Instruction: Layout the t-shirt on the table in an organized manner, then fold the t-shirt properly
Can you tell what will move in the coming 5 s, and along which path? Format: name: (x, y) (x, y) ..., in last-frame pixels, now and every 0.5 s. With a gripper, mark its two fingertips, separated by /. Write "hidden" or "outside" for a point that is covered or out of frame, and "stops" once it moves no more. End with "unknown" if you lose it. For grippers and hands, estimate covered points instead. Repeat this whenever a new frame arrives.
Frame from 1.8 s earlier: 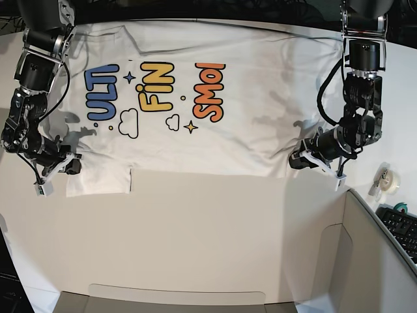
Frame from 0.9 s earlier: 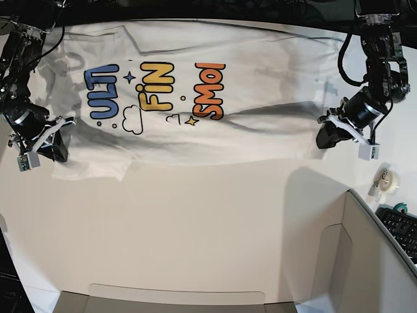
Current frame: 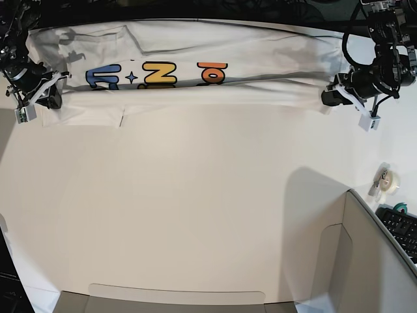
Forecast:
robot's left gripper: (325, 100)/(325, 100) (319, 91)/(319, 91) (322, 88)/(317, 88) (324, 87)/(314, 87) (324, 87)/(314, 87) (324, 87)/(315, 88) (324, 88)/(315, 88) (324, 88)/(315, 88) (324, 88)/(315, 88) (337, 101)/(329, 103) (357, 83)/(349, 89)
robot's right gripper: (61, 103)/(61, 103) (68, 88)/(67, 88) (70, 88)/(66, 88) (73, 88)/(64, 89) (80, 96)/(71, 97) (73, 96)/(72, 96) (65, 95)/(64, 96) (61, 95)/(61, 95) (65, 95)/(57, 96) (26, 94)/(18, 93) (51, 95)/(43, 94)

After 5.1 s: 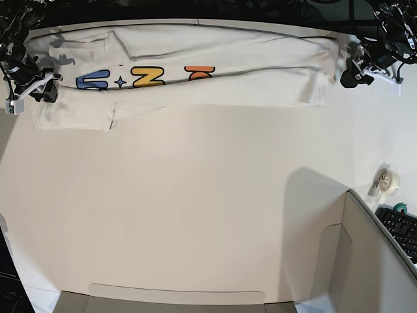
white printed t-shirt: (178, 70) (178, 70) (178, 70) (177, 70) (174, 69) (151, 71) (133, 72) (127, 72) stops
robot's left gripper: (350, 77)/(344, 84) (343, 74)/(336, 81) (324, 73)/(316, 78) (305, 69)/(296, 71) (298, 65)/(297, 65) (251, 79)/(249, 78) (179, 86)/(178, 85) (165, 71)/(164, 69) (149, 68)/(148, 66) (146, 77)/(145, 75) (137, 92)/(126, 75)

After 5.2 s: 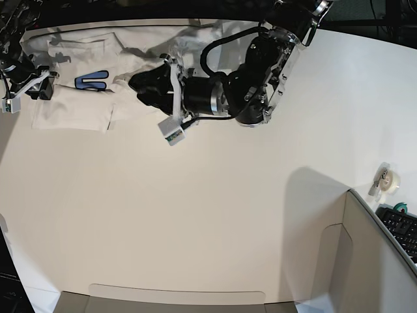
robot's left gripper: (142, 94)/(135, 83) (187, 97)/(187, 97) (181, 95)/(181, 95) (181, 92)/(181, 92) (188, 101)/(188, 101) (168, 80)/(168, 80) (134, 46)/(134, 46) (173, 97)/(173, 97) (165, 74)/(165, 74) (138, 44)/(138, 43) (179, 73)/(179, 73)
robot's right gripper: (53, 94)/(46, 94) (53, 94)/(46, 94) (57, 93)/(49, 93) (56, 93)/(49, 92) (56, 94)/(48, 93) (56, 94)/(48, 93) (56, 94)/(48, 93) (56, 93)/(49, 93) (56, 93)/(49, 93) (56, 93)/(49, 93) (33, 104)/(22, 104)

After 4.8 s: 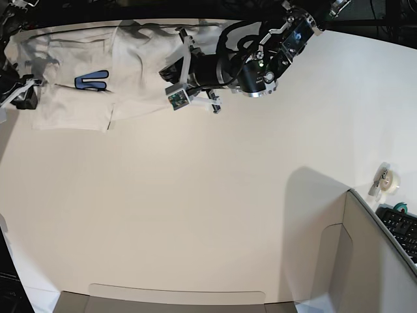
white printed t-shirt: (124, 72) (124, 72) (124, 72) (124, 72) (124, 72) (127, 72) (124, 72) (130, 73) (140, 74) (151, 77) (160, 81)
robot's left gripper: (162, 73)/(162, 73) (178, 71)/(178, 71) (180, 72)/(180, 72) (182, 71)/(182, 71) (182, 71)/(182, 71) (184, 79)/(184, 79) (244, 85)/(244, 85) (254, 69)/(254, 69) (216, 62)/(216, 62) (206, 64)/(205, 64) (205, 67)/(204, 67)
robot's right gripper: (43, 100)/(36, 100) (39, 98)/(20, 96) (46, 93)/(30, 88) (60, 91)/(45, 87) (59, 88)/(49, 85) (62, 83)/(61, 83) (51, 84)/(49, 84) (64, 93)/(63, 93) (111, 89)/(109, 90) (145, 93)/(143, 94) (183, 84)/(181, 86)

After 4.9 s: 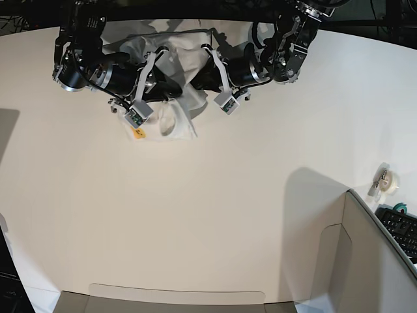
robot's left gripper: (204, 67)/(204, 67) (204, 68)/(204, 68) (204, 68)/(204, 68) (204, 69)/(204, 69) (204, 69)/(204, 69) (204, 71)/(204, 70) (204, 71)/(204, 70) (205, 75)/(205, 75) (284, 109)/(284, 109) (233, 139)/(232, 139) (171, 111)/(171, 111)
robot's right gripper: (174, 89)/(173, 91) (183, 78)/(181, 80) (193, 71)/(179, 87) (194, 121)/(178, 137) (108, 116)/(108, 116) (146, 103)/(146, 103) (144, 110)/(144, 110) (195, 67)/(195, 67) (176, 89)/(176, 89) (121, 118)/(121, 118) (133, 126)/(133, 126)

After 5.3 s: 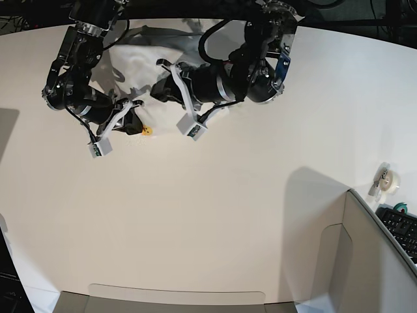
white printed t-shirt: (166, 82) (167, 81) (169, 79) (169, 79) (169, 79) (172, 79) (171, 83) (179, 104) (186, 110) (185, 112) (180, 113)
robot's left gripper: (156, 92)/(156, 92) (195, 64)/(195, 64) (216, 36)/(216, 36) (195, 94)/(195, 94) (182, 67)/(182, 67) (208, 50)/(208, 49) (224, 67)/(224, 67) (239, 122)/(238, 122) (233, 138)/(233, 138) (211, 148)/(211, 148) (194, 157)/(194, 157)
robot's right gripper: (140, 126)/(140, 126) (137, 136)/(137, 136) (134, 140)/(134, 140) (138, 158)/(138, 158) (170, 147)/(170, 147) (161, 133)/(161, 133) (134, 127)/(134, 127) (128, 95)/(128, 95) (135, 94)/(135, 94) (152, 90)/(152, 90) (150, 98)/(150, 98)

